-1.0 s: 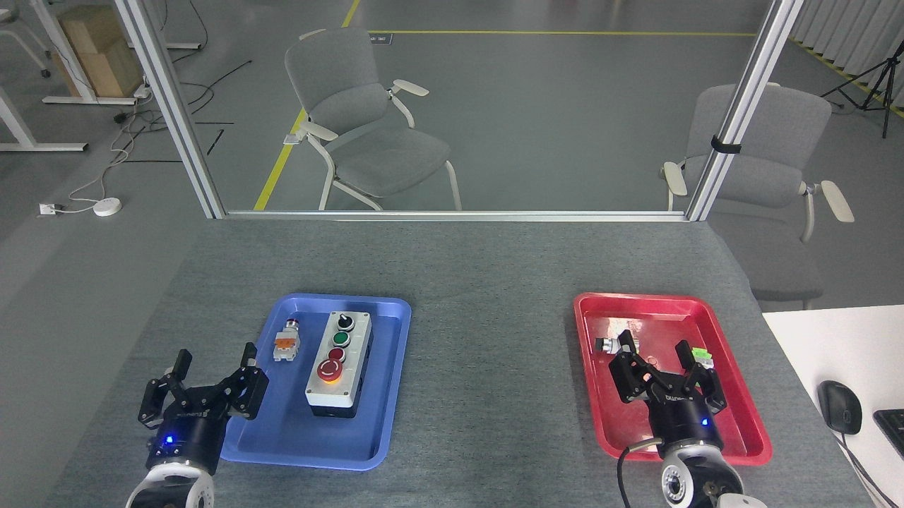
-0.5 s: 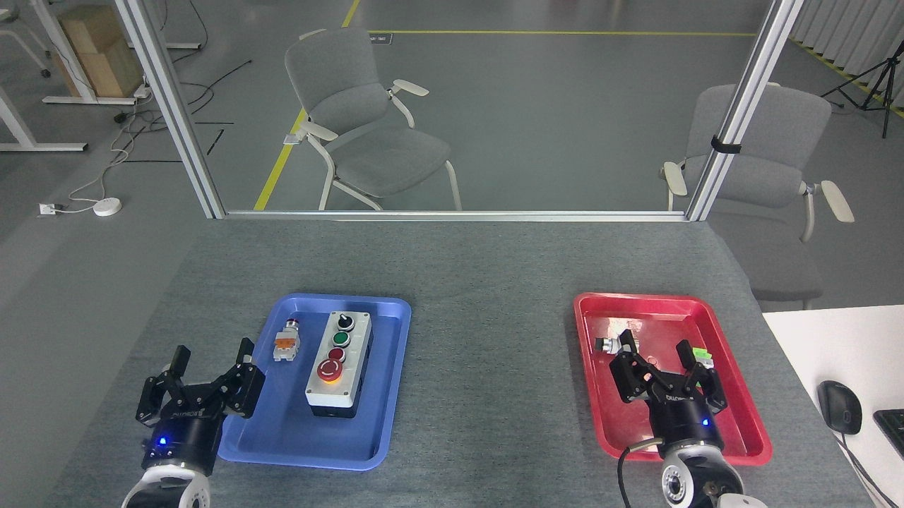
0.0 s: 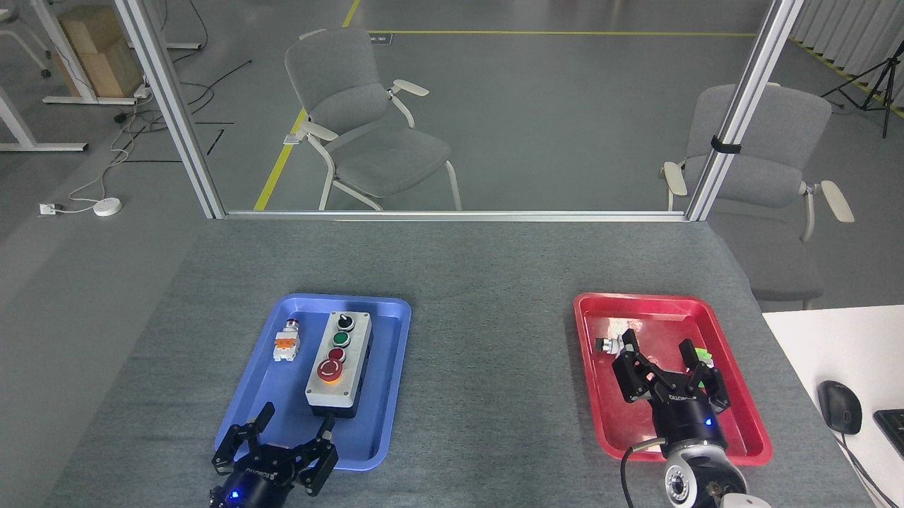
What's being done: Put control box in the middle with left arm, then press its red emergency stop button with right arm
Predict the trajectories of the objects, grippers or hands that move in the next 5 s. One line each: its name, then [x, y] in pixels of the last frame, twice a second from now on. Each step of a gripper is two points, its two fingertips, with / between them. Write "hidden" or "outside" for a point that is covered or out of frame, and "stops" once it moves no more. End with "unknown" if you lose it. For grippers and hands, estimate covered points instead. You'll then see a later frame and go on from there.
grey control box with buttons: [339, 363] [339, 363] [339, 363] [341, 362] [343, 357] [345, 344] [390, 324] [471, 355] [493, 377] [504, 388] [504, 395]
robot's left gripper: [274, 405]/[328, 414] [294, 402]/[347, 407] [301, 397]/[352, 400] [313, 387]/[363, 388] [321, 379]/[363, 380] [343, 365]/[343, 365] [379, 343]/[379, 343] [488, 385]/[488, 385] [494, 402]/[498, 403] [469, 397]/[515, 421] [444, 419]/[492, 446]

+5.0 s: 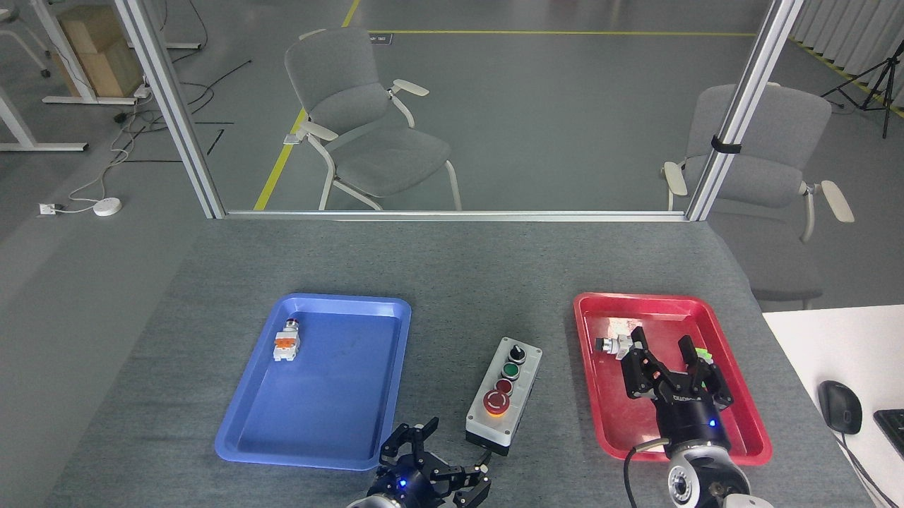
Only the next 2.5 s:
robot's left gripper: [439, 421]/[487, 448] [291, 373]/[343, 381] [221, 332]/[275, 326] [212, 334]/[267, 327] [214, 337]/[268, 330] [223, 367]/[277, 361]
robot's right gripper: [672, 332]/[641, 327] [645, 326]/[645, 326] [516, 334]/[516, 334] [481, 372]/[481, 372] [484, 382]/[484, 382] [569, 309]/[520, 313]

